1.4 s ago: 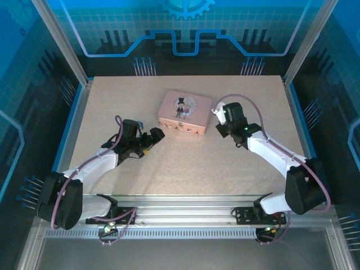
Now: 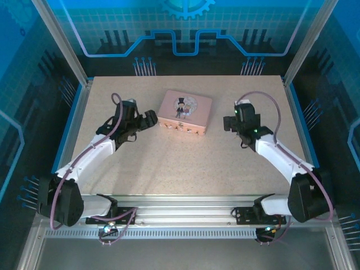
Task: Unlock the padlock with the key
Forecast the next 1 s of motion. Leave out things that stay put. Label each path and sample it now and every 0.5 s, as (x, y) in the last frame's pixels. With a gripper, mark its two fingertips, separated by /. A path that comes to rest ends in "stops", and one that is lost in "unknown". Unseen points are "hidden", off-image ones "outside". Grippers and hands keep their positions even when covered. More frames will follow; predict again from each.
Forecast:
robot's left gripper: (135, 124)/(153, 117) (110, 130)/(129, 127) (114, 131)/(133, 129)
robot's right gripper: (230, 120)/(251, 118) (237, 121)/(258, 121) (235, 129)/(254, 127)

